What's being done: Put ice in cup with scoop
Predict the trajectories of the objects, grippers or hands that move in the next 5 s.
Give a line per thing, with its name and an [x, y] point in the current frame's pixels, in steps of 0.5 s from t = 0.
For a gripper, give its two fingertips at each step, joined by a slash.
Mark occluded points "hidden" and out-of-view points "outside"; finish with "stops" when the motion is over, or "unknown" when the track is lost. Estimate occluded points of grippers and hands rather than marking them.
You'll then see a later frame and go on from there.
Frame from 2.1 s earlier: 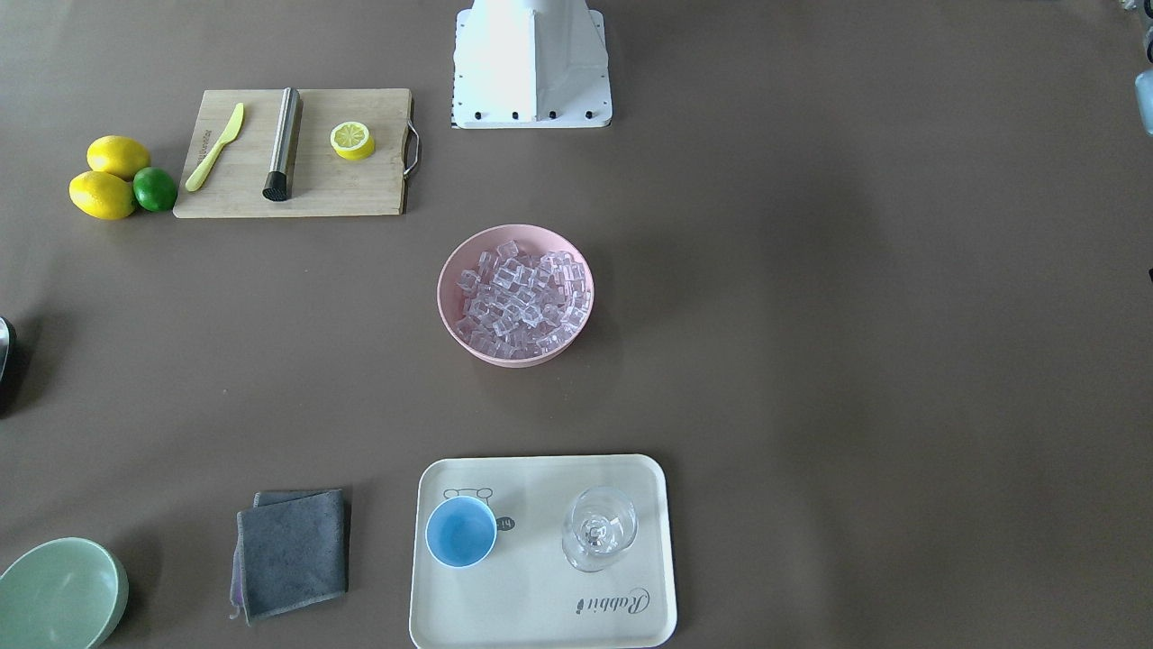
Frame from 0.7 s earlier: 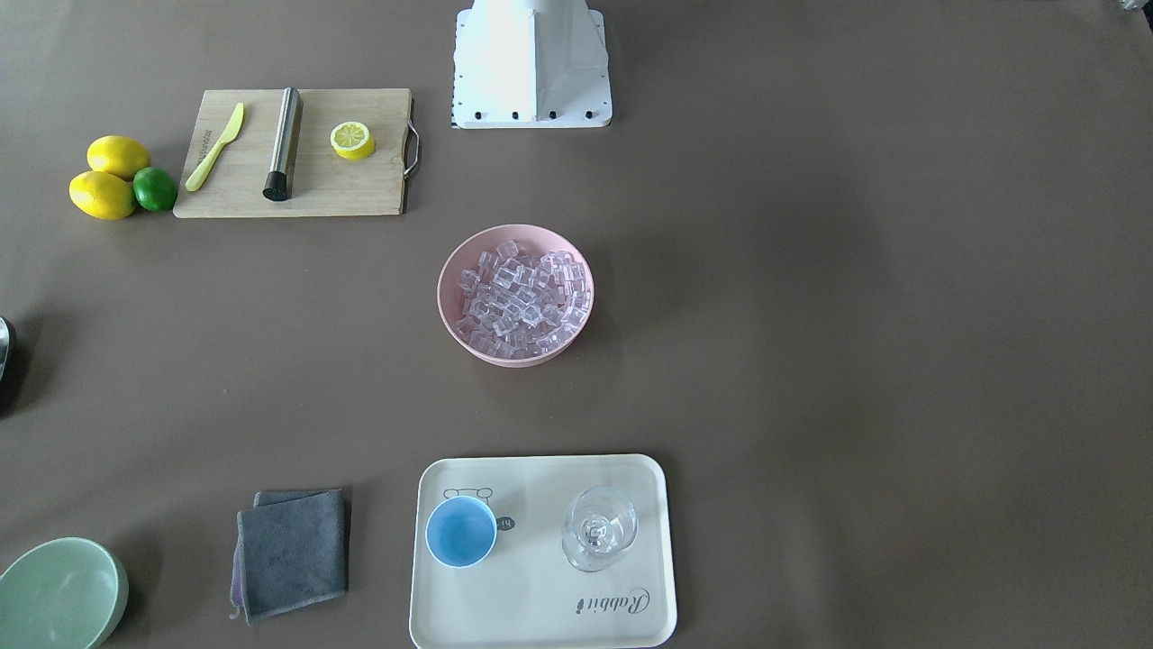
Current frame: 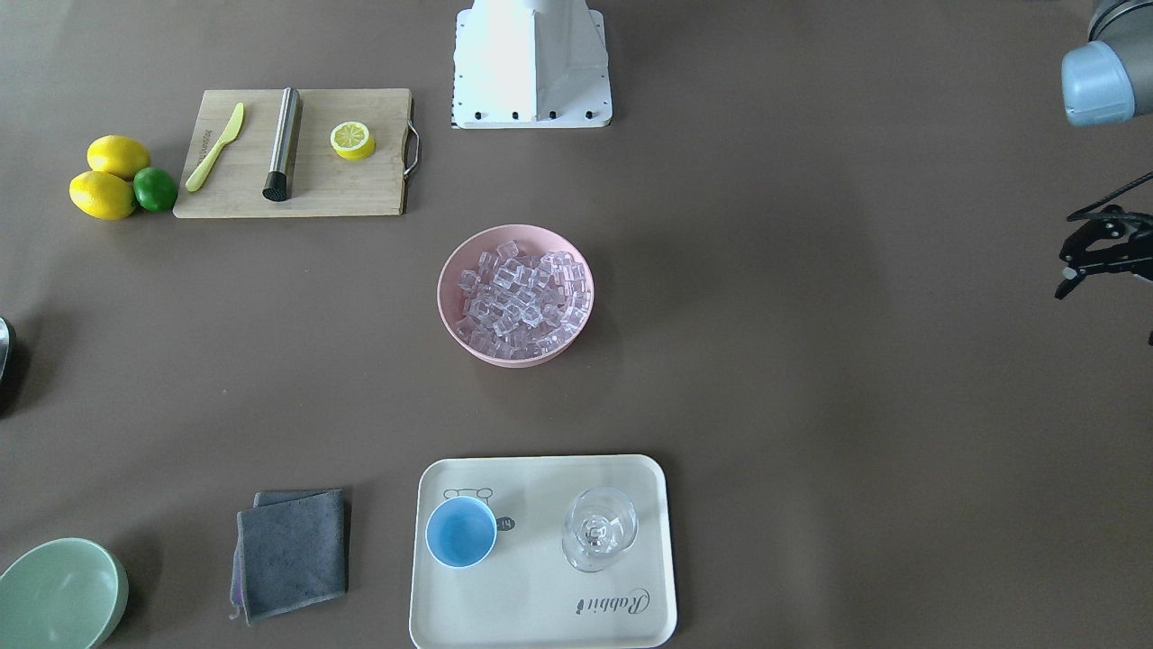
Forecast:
metal scoop: [2, 346] [2, 346] [2, 346] [2, 346] [2, 346] [2, 346] [2, 347] [3, 349] [13, 350] [42, 351] [87, 348]
robot's left gripper: outside/[1066, 295] [981, 334]/[929, 274] [837, 324]/[815, 265] [750, 324]/[741, 268] [682, 307]/[673, 253] [650, 308]/[642, 255] [634, 321]/[626, 268] [621, 335]/[612, 280] [611, 345]/[598, 289] [600, 348]/[587, 292] [600, 346]/[587, 290]
robot's right gripper: outside outside outside [12, 274]/outside [23, 280]/outside [24, 281]/outside [16, 282]/[2, 282] [24, 284]/[8, 286] [62, 291]/[44, 296] [81, 283]/[62, 290] [91, 279]/[72, 288]

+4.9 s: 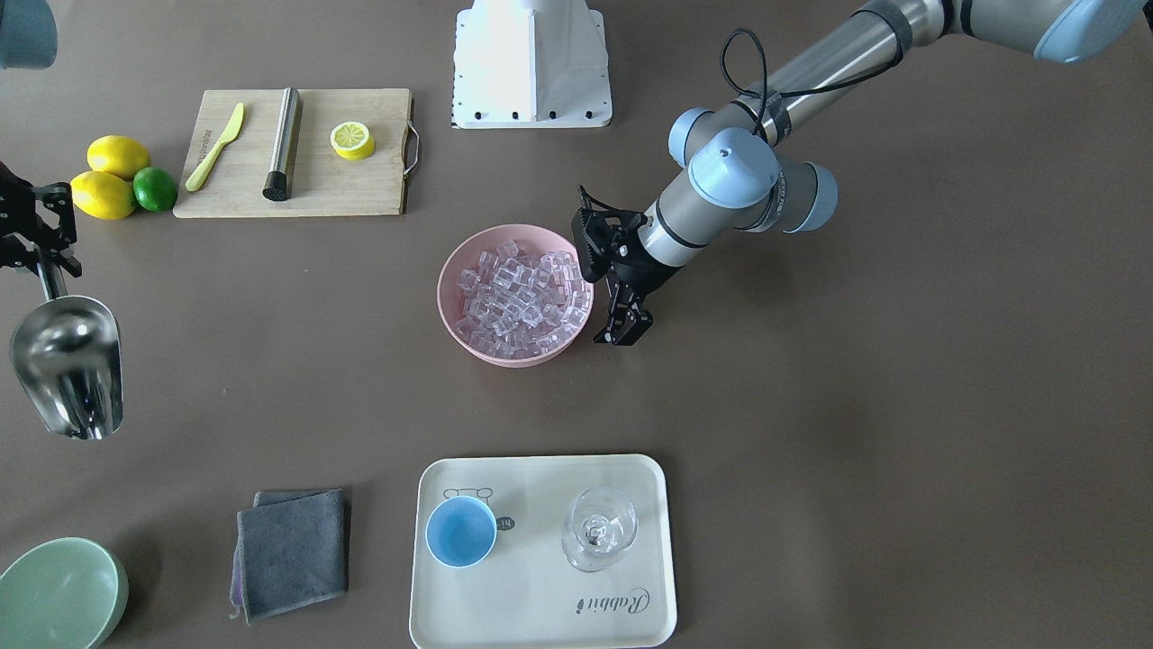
metal scoop: [65, 352] [168, 334] [271, 317] [340, 296] [405, 274] [433, 271] [450, 275] [460, 277] [467, 280] [477, 287] [487, 294]
robot's right gripper: [85, 278]/[66, 286] [141, 278]/[123, 290] [232, 256]/[218, 270] [285, 217]/[274, 230] [315, 205]/[306, 218] [353, 223]/[347, 237] [363, 223]/[358, 237] [372, 231]/[368, 245] [390, 246]/[386, 260] [386, 256]/[382, 269] [405, 265]/[400, 277]

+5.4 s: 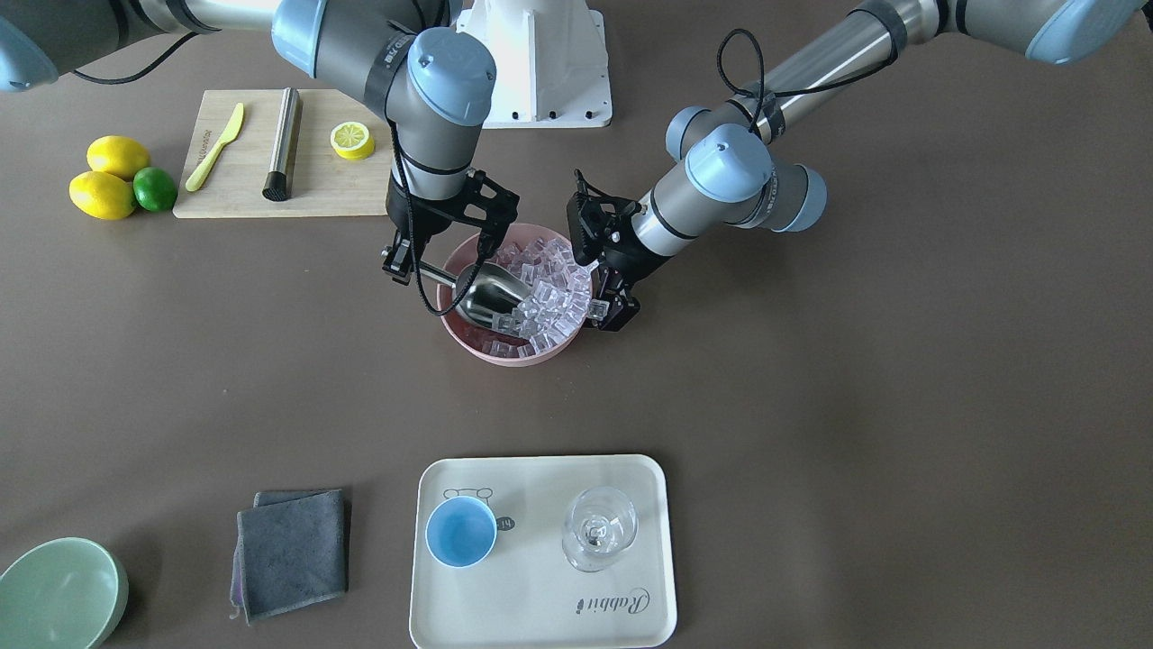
metal scoop: [495, 299] [499, 299] [503, 299] [505, 299] [490, 299] [467, 310] [443, 325] [425, 372] [410, 437] [400, 473] [393, 484]
clear ice cubes: [544, 299] [542, 301] [540, 303] [537, 305] [516, 312] [492, 325] [466, 341] [446, 387] [429, 451] [417, 486] [410, 497]
robot's left gripper: [584, 332]/[575, 276] [584, 332]/[575, 276] [584, 331]/[575, 276] [583, 331]/[574, 276] [583, 331]/[574, 276] [584, 332]/[575, 276] [588, 335]/[579, 279] [595, 341]/[584, 285] [614, 351]/[601, 293] [642, 352]/[626, 293] [718, 329]/[690, 269]
robot's right gripper: [412, 272]/[406, 284] [415, 273]/[408, 285] [433, 274]/[426, 286] [428, 272]/[420, 283] [416, 273]/[407, 284] [398, 273]/[388, 285] [365, 296]/[352, 307] [337, 376]/[322, 388] [343, 396]/[329, 409] [305, 397]/[290, 411] [315, 400]/[299, 415]

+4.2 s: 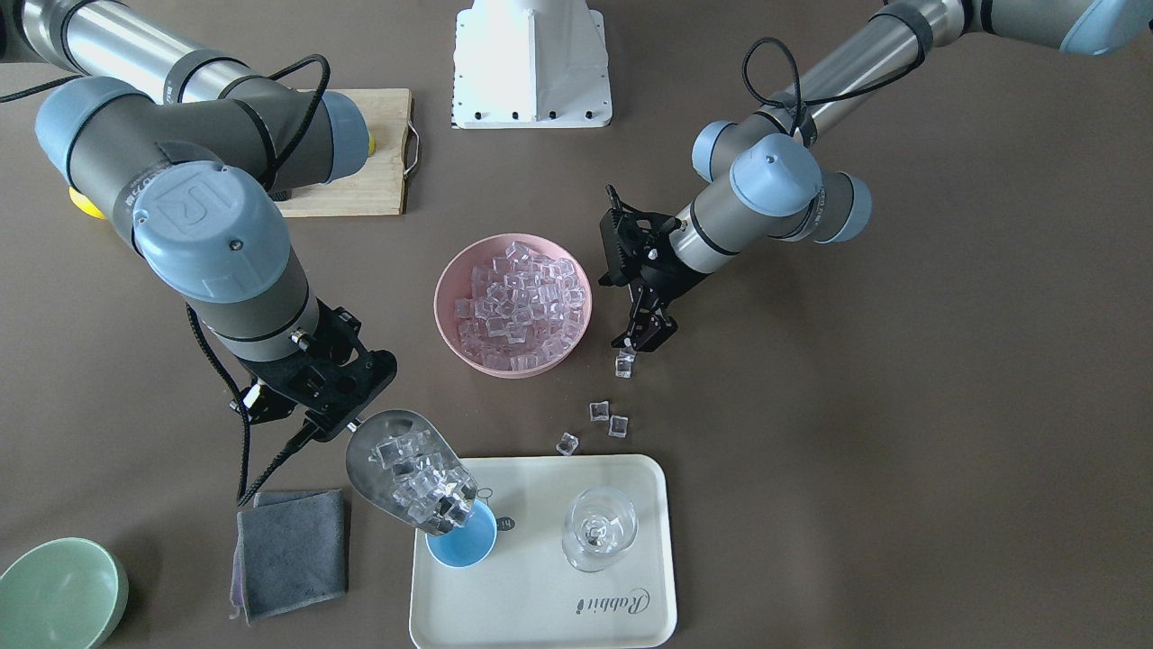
metal scoop: [404, 467] [397, 478] [390, 489] [388, 485] [362, 475] [277, 454] [194, 429] [123, 390] [52, 351] [0, 324] [2, 328]
clear ice cubes: [422, 480] [414, 491] [406, 502] [438, 523] [465, 539] stops
robot's left gripper: [622, 353]/[609, 295] [669, 339]/[650, 279] [781, 328]/[740, 270] [935, 317]/[869, 268] [1016, 317]/[942, 278] outside/[1151, 280] outside outside outside outside outside
robot's right gripper: [326, 390]/[311, 404] [305, 404]/[290, 418] [315, 399]/[299, 413] [309, 393]/[293, 408] [299, 392]/[283, 407] [260, 377]/[244, 391] [152, 340]/[132, 351] [88, 296]/[68, 300] [16, 258]/outside outside outside

